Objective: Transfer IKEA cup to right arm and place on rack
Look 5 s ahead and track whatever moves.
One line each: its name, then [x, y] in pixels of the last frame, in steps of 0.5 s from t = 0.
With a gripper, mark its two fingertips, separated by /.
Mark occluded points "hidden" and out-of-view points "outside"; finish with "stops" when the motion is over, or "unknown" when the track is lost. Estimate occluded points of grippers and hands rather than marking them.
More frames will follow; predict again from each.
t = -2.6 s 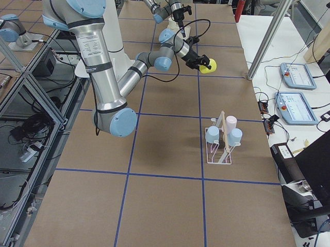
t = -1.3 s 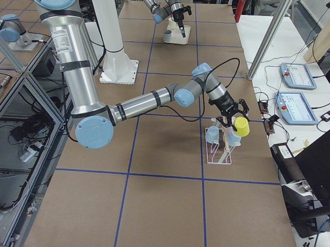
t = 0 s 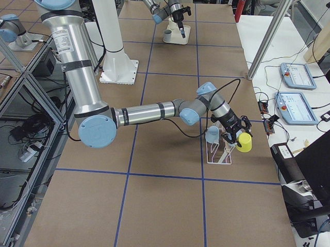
yellow cup: [244, 142] [243, 142] [242, 142] [242, 143] [242, 143] [239, 145] [236, 147] stops
robot's left gripper: [185, 38]/[184, 35] [185, 38]/[183, 35] [185, 38]/[183, 35] [185, 38]/[183, 35] [186, 38]/[184, 35] [186, 38]/[184, 35] [186, 38]/[184, 35] [185, 36]/[183, 33] [188, 24]/[184, 25] [186, 14]/[181, 18] [179, 13]/[174, 17]
robot's right gripper: [241, 146]/[251, 137] [240, 146]/[249, 137] [239, 147]/[248, 138] [238, 147]/[247, 138] [239, 147]/[249, 138] [237, 147]/[249, 137] [237, 139]/[249, 129] [221, 121]/[236, 115] [207, 99]/[220, 102] [195, 85]/[206, 93] [194, 84]/[204, 92]

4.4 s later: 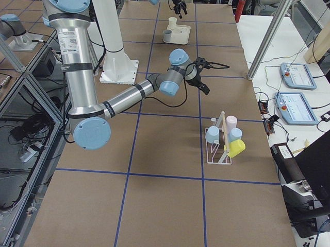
cream cup: [172, 23] [172, 23] [172, 23] [173, 23] [173, 23] [172, 23] [174, 21] [178, 14] [182, 8] [182, 10] [181, 15]
robot's left gripper: [187, 15]/[182, 19] [180, 13]/[175, 17] [176, 12]/[172, 16] [179, 17]/[175, 20] [179, 18]/[176, 21] [177, 20]/[176, 21] [176, 17]/[176, 18] [181, 13]/[181, 13] [185, 9]/[185, 9] [183, 9]/[183, 9] [183, 18]/[183, 18]
robot's right gripper: [197, 87]/[208, 94] [194, 84]/[204, 92] [194, 84]/[204, 92] [194, 85]/[203, 93] [193, 86]/[203, 93] [193, 86]/[203, 93] [193, 85]/[203, 93] [193, 79]/[203, 86] [188, 69]/[199, 75] [183, 57]/[194, 62] [177, 52]/[188, 55]

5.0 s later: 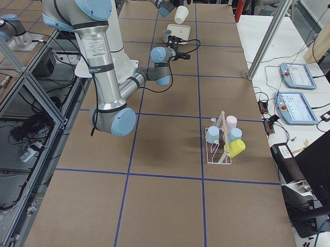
cream cup: [181, 14] [180, 20] [179, 26] [178, 32] [178, 35] [177, 37] [177, 37] [177, 37] [177, 38] [179, 39] [181, 43]
robot's left gripper: [183, 18]/[183, 17] [183, 29]/[183, 29] [180, 33]/[180, 33] [178, 35]/[178, 35] [177, 37]/[177, 37] [176, 39]/[176, 39] [176, 40]/[176, 40] [177, 41]/[177, 41] [177, 41]/[177, 41] [178, 41]/[178, 39] [179, 41]/[180, 34]
robot's right gripper: [177, 52]/[189, 56] [173, 49]/[185, 52] [171, 45]/[184, 48] [171, 44]/[183, 46] [170, 44]/[182, 45] [169, 43]/[182, 45] [170, 44]/[181, 45] [171, 43]/[181, 45] [172, 44]/[181, 45] [172, 44]/[181, 45] [174, 48]/[183, 50]

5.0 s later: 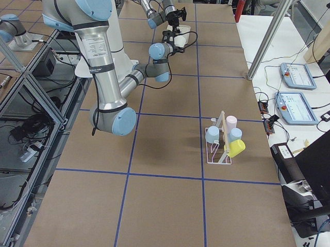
cream cup: [180, 42] [192, 57] [205, 70] [214, 82] [217, 97] [219, 112] [217, 114] [215, 116] [213, 118] [213, 120] [212, 122]
robot's right gripper: [174, 48]/[183, 49] [184, 62]/[193, 64] [202, 72]/[212, 71] [212, 90]/[223, 86] [218, 108]/[228, 100] [215, 116]/[225, 108] [211, 118]/[221, 110] [211, 121]/[220, 113] [210, 122]/[219, 115] stops

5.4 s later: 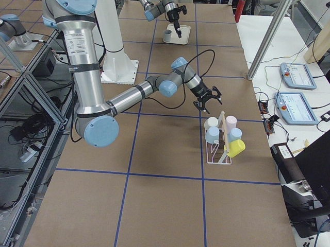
grey cup: [167, 35] [167, 35] [167, 35] [167, 35] [167, 35] [167, 36] [167, 36] [167, 36] [172, 28] stops
robot's left gripper: [181, 38]/[181, 35] [181, 31]/[179, 31] [180, 22]/[177, 25] [179, 24]/[177, 28] [175, 27]/[172, 31] [171, 28]/[168, 32] [170, 31]/[169, 33] [169, 32]/[169, 32] [176, 24]/[176, 24] stops
robot's right gripper: [209, 113]/[221, 104] [198, 94]/[210, 90] [190, 74]/[198, 78] [184, 69]/[192, 74] [184, 69]/[192, 75] [184, 70]/[192, 75] [184, 71]/[192, 76] [184, 71]/[192, 76] [183, 69]/[192, 75] [179, 61]/[188, 65] [171, 56]/[181, 59]

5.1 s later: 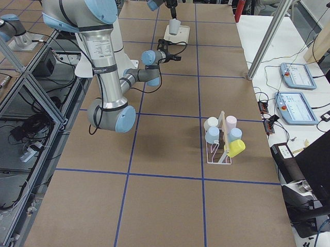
grey cup: [174, 27] [173, 31] [172, 34] [172, 36] [173, 38] [174, 40] [178, 44] [182, 47] [187, 59] [196, 81] [204, 104]
robot's left gripper: [176, 26]/[176, 26] [173, 31]/[173, 31] [173, 35]/[173, 35] [174, 37]/[174, 37] [175, 39]/[175, 39] [175, 39]/[175, 39] [175, 39]/[175, 37] [177, 37]/[176, 34] [179, 36]/[177, 33] [180, 34]/[178, 32] [180, 33]/[178, 32]
robot's right gripper: [169, 55]/[180, 57] [167, 51]/[178, 53] [166, 49]/[178, 51] [166, 47]/[177, 48] [166, 46]/[177, 47] [168, 46]/[176, 46] [169, 46]/[176, 47] [173, 48]/[180, 49] [187, 63]/[194, 64] [201, 87]/[209, 84] [206, 112]/[215, 104]

